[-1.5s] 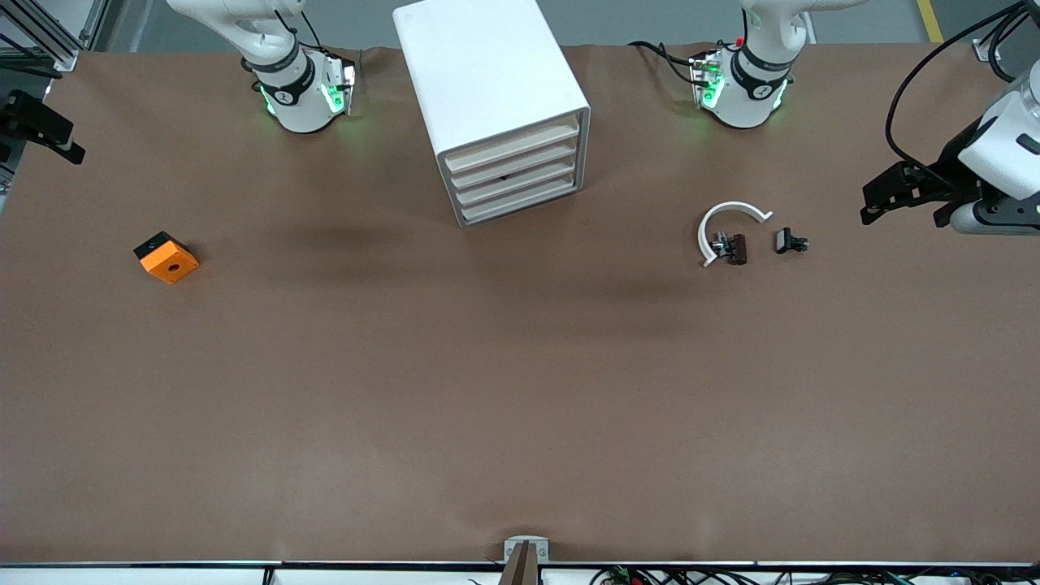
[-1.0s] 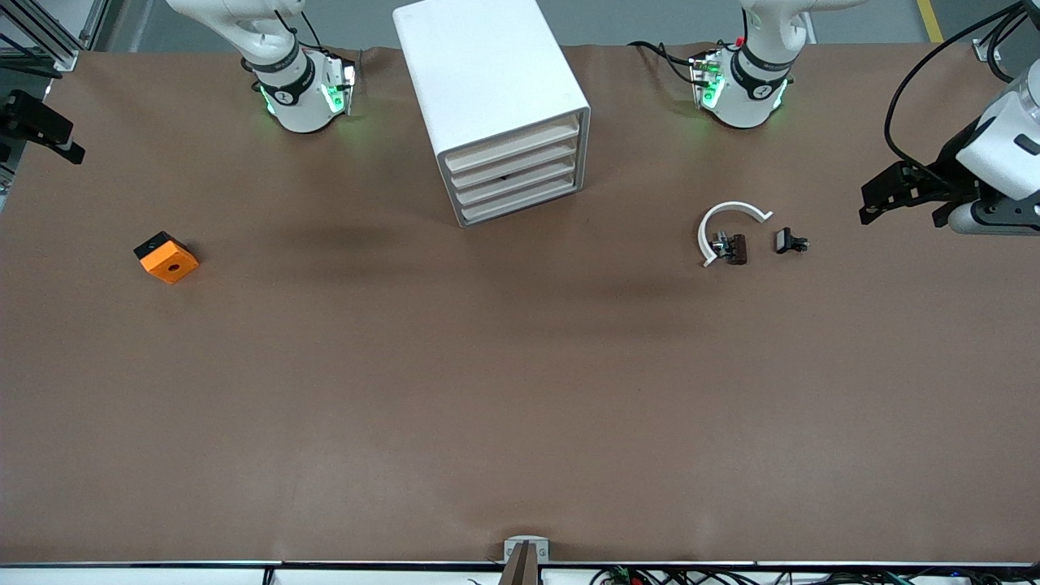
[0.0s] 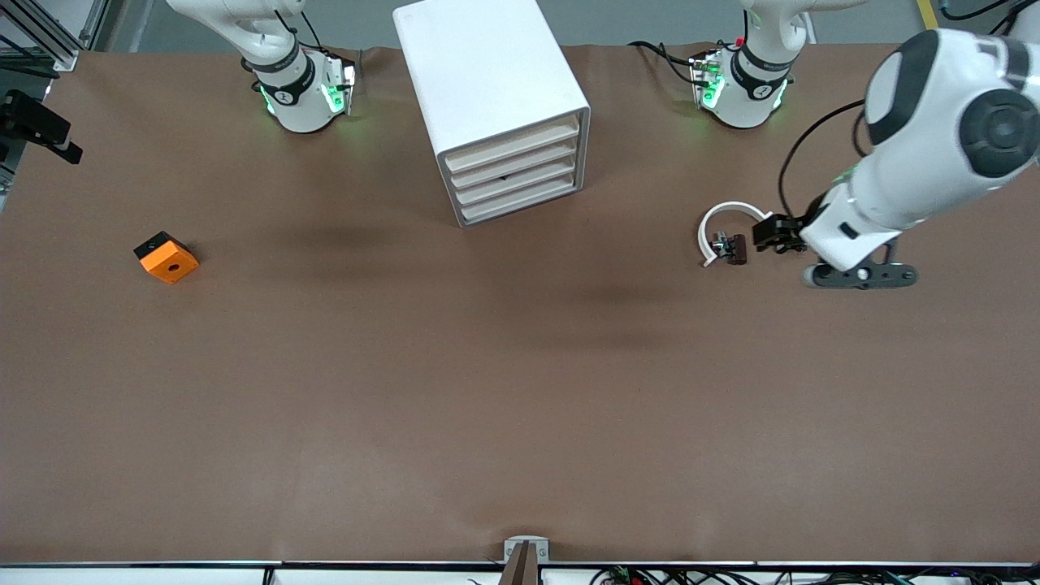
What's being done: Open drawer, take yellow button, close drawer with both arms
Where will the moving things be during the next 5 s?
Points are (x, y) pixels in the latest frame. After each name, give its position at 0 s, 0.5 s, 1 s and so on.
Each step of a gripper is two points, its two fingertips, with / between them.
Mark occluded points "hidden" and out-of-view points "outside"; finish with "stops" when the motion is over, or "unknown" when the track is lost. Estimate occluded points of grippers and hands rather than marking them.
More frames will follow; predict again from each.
robot's left gripper: (761, 246)/(818, 247) (710, 239)/(763, 226) (666, 227)/(711, 202) (637, 217)/(672, 179) (607, 197)/(633, 154) (602, 184)/(623, 143) (583, 167)/(602, 129) (565, 157)/(585, 120) (554, 161)/(569, 125) (550, 149)/(560, 121) (547, 138)/(554, 117)

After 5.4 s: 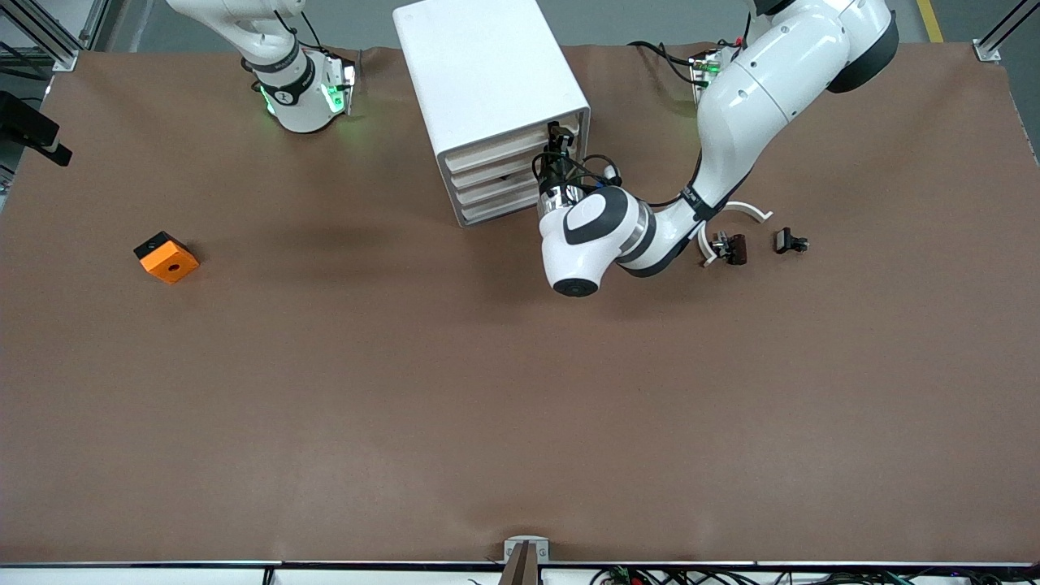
white cabinet drawer: (494, 88) (494, 88) (498, 99) (506, 120) (514, 141) (520, 156) (524, 166) stops
yellow-capped push button: hidden hidden hidden hidden (523, 166) (526, 170) (532, 179) stops
robot's left gripper: (548, 131)/(551, 121) (549, 130)/(551, 122) (552, 138)/(554, 130) (557, 155)/(559, 147) (566, 175)/(567, 167) (577, 192)/(578, 184) (582, 200)/(583, 191) (585, 204)/(587, 194) (587, 220)/(593, 188) (590, 228)/(596, 190) (600, 237)/(610, 195)
robot's right gripper: outside/(67, 160) outside/(65, 161) outside/(63, 162) (1, 177)/(68, 182) (56, 227)/(115, 232) (76, 239)/(135, 248) (203, 221)/(253, 244) (327, 178)/(372, 210) (431, 153)/(466, 190) (480, 144)/(510, 180) (505, 162)/(536, 196)

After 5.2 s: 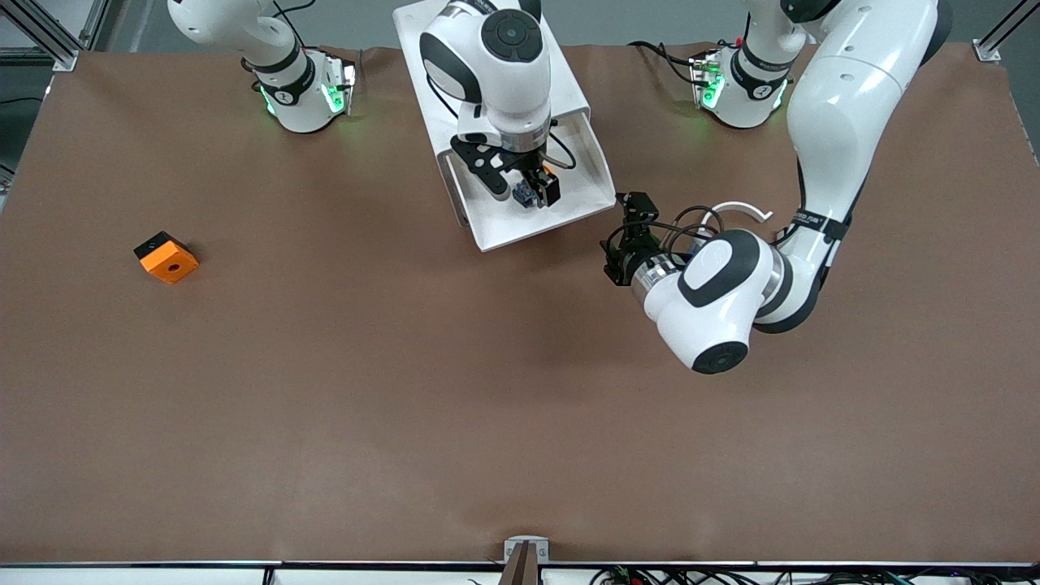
yellow-capped push button: (531, 185) (535, 185) (534, 187) (486, 201) (344, 246) (250, 298) (232, 312) stops
robot's left gripper: (604, 239)/(619, 195) (620, 237)/(647, 190) (678, 233)/(719, 193) (780, 203)/(832, 179) (835, 175)/(890, 162) (827, 165)/(884, 153) (834, 150)/(890, 142) (857, 141)/(914, 134) (801, 183)/(858, 178) (695, 221)/(747, 220) (619, 243)/(669, 235)
robot's right gripper: (511, 170)/(542, 203) (519, 182)/(541, 204) (525, 186)/(540, 199) (484, 196)/(501, 210) (319, 254)/(341, 264) (236, 307)/(256, 314) (213, 322)/(231, 326) (212, 316)/(229, 320) (212, 323)/(230, 326) (206, 323)/(236, 327) (169, 311)/(212, 315)

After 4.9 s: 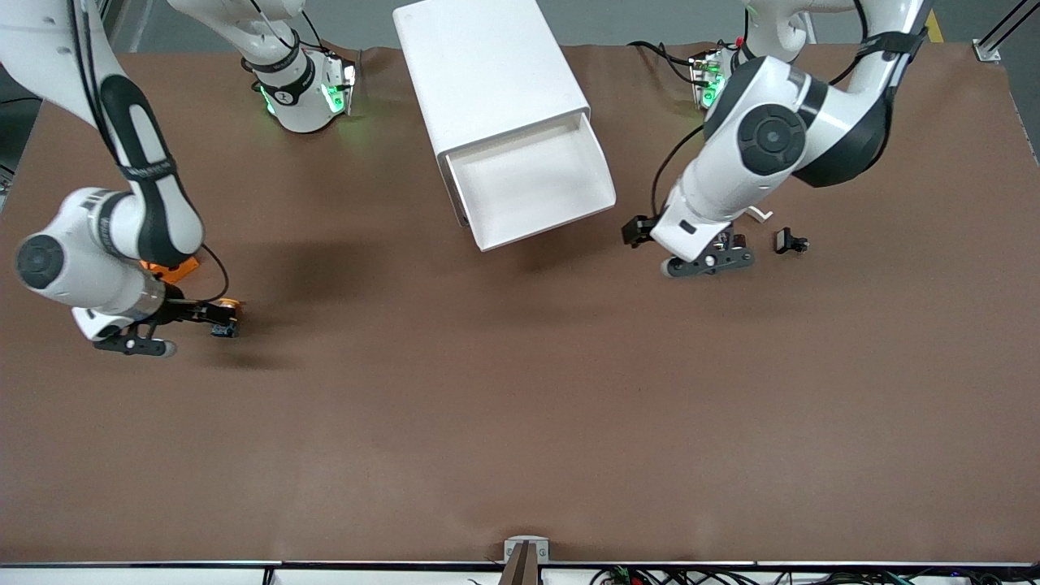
white cabinet drawer: (526, 171) (526, 171) (525, 169) (523, 166) (521, 162) (514, 143) (502, 108) (495, 89) stops
robot's left gripper: (632, 243)/(682, 236) (578, 253)/(626, 241) (554, 250)/(601, 238) (540, 239)/(586, 227) (533, 234)/(579, 221) (520, 221)/(564, 206) (506, 199)/(547, 179) (495, 186)/(535, 164) (489, 181)/(527, 156) (490, 187)/(528, 161) (552, 211)/(594, 181)
robot's right gripper: (180, 316)/(222, 321) (101, 268)/(152, 272) (46, 223)/(106, 228) (28, 212)/(94, 216) (13, 179)/(80, 180) (32, 166)/(97, 167) (27, 150)/(97, 148) (28, 150)/(97, 148) (21, 146)/(90, 145) stops

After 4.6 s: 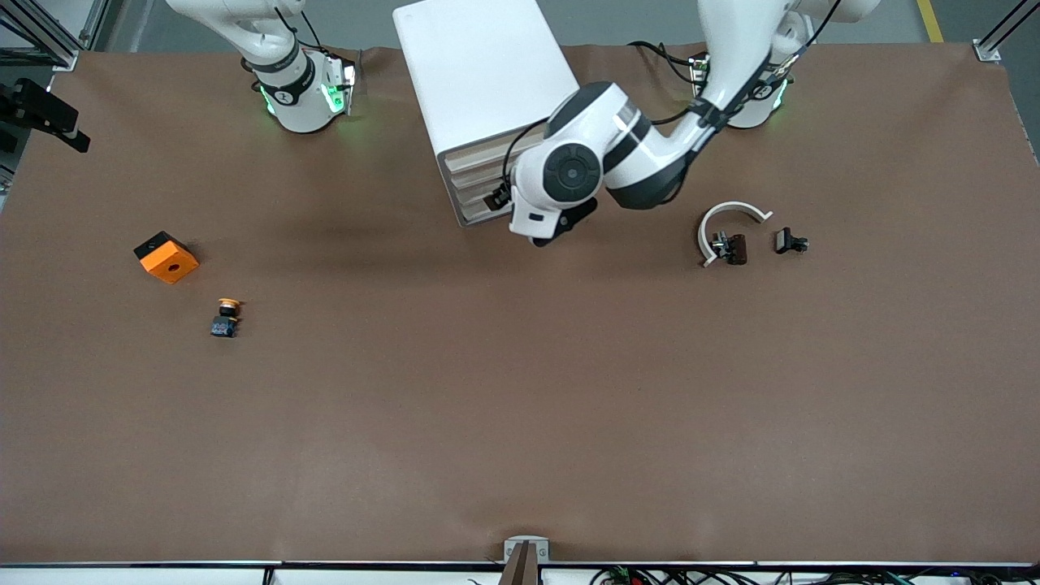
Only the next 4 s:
robot's left gripper: (499, 195)/(538, 168) (575, 206)/(620, 176) (687, 182)/(744, 163) (765, 180)/(826, 173) (823, 200)/(884, 200) (828, 204)/(888, 205) (824, 206)/(886, 208) (839, 194)/(904, 196) (844, 192)/(910, 195)

